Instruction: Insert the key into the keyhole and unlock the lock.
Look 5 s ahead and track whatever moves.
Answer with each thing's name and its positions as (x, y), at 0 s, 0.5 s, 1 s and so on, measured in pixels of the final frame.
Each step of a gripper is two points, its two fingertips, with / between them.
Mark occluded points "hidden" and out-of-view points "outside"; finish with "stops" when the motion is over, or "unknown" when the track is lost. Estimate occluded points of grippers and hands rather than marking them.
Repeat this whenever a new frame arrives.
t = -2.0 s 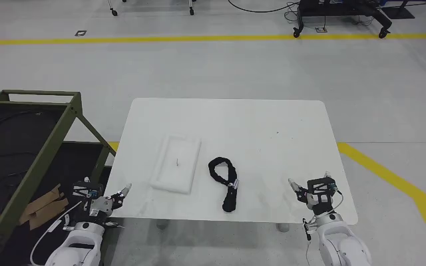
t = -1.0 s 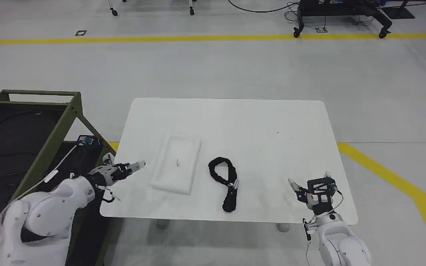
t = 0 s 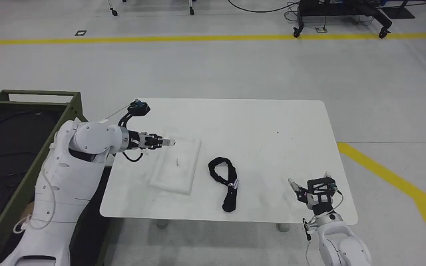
silver key: (177, 162) (177, 162) (177, 162) (177, 162) (177, 162) (177, 162) (177, 162) (177, 162) (177, 162) (177, 157) (176, 150)
robot's left gripper: (148, 142)/(175, 144) (163, 145)/(193, 148) (167, 157)/(198, 160) (168, 155)/(199, 159) (168, 155)/(199, 159) (168, 157)/(199, 160) (166, 161)/(191, 163) (172, 160)/(186, 161) (176, 161)/(184, 162) (179, 163)/(179, 163) (173, 149)/(174, 149)

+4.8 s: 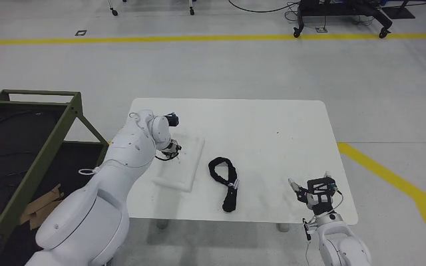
silver key: (177, 154) (174, 142) (184, 140) (179, 142) (189, 138) (156, 149) (130, 158) stops
robot's left gripper: (176, 155)/(176, 155) (174, 143)/(174, 143) (182, 140)/(182, 140) (178, 142)/(178, 142) (186, 139)/(186, 139) (131, 159)/(130, 159) (125, 158)/(124, 158) stops
robot's right gripper: (285, 182)/(325, 174) (285, 182)/(325, 174) (285, 182)/(325, 174) (285, 182)/(325, 174) (285, 182)/(325, 174) (285, 182)/(325, 174) (261, 190)/(298, 174) (236, 196)/(273, 187) (233, 203)/(269, 194) (226, 189)/(265, 174) (229, 176)/(267, 157)

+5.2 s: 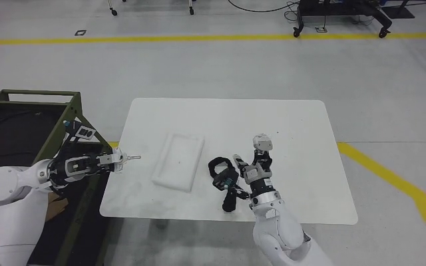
robot's right gripper: (232, 158)/(261, 136) (228, 164)/(218, 147) (226, 173)/(215, 150) (251, 178)/(218, 165) (254, 196)/(219, 188) (246, 194)/(216, 186) (230, 190)/(229, 189) (220, 185)/(219, 185) (218, 182)/(217, 181) (214, 180)/(213, 178) (220, 179)/(220, 178)

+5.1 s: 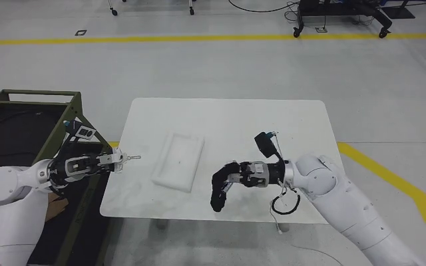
silver key: (130, 158) (130, 158) (130, 158) (130, 158) (135, 159) (157, 164) (167, 174) (180, 171) (189, 163) (191, 160) (193, 162)
black chain lock: (222, 184) (217, 181) (228, 152) (226, 156) (227, 156) (222, 156) stops
robot's left gripper: (125, 158)/(124, 158) (125, 158)/(124, 158) (125, 158)/(124, 158) (125, 158)/(124, 158) (126, 158)/(126, 158) (160, 174)/(160, 174) (162, 177)/(162, 177) (176, 166)/(176, 166) (186, 162)/(186, 162) (187, 160)/(187, 160) (189, 163)/(189, 163)
robot's right gripper: (221, 177)/(221, 176) (215, 178)/(215, 177) (229, 146)/(228, 146) (229, 146)/(228, 146) (228, 145)/(228, 145) (217, 148)/(217, 147) (217, 148)/(217, 148) (214, 151)/(214, 151) stops

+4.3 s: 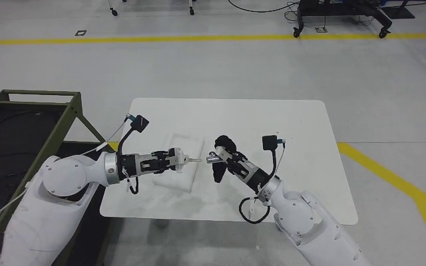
silver key: (190, 160) (192, 161) (194, 163) (196, 165) (196, 164) (196, 163) (197, 163) (196, 164) (196, 164) (198, 164) (200, 165)
robot's left gripper: (187, 160)/(187, 160) (189, 161)/(189, 161) (191, 164)/(191, 165) (193, 166)/(193, 166) (193, 165)/(193, 166) (193, 164)/(193, 164) (195, 165)/(195, 165) (194, 166)/(194, 166) (194, 166)/(195, 166) (196, 166)/(196, 167) (200, 166)/(200, 166)

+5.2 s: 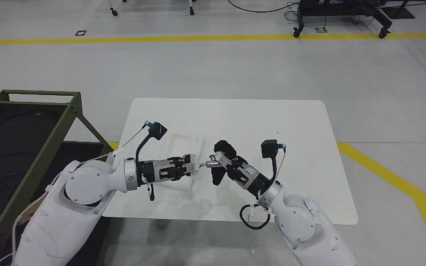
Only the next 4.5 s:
robot's left gripper: (201, 166)/(202, 166) (202, 168)/(202, 168) (186, 157)/(196, 162) (177, 147)/(177, 146) (181, 152)/(142, 149) (170, 166)/(170, 166) (171, 159)/(170, 159) (192, 161)/(191, 161) (190, 161)/(190, 161) (198, 163)/(198, 163)
robot's right gripper: (215, 154)/(215, 154) (214, 156)/(215, 155) (216, 154)/(217, 154) (219, 150)/(219, 150) (215, 155)/(216, 155) (216, 156)/(216, 156) (216, 155)/(216, 156) (213, 159)/(213, 160) stops

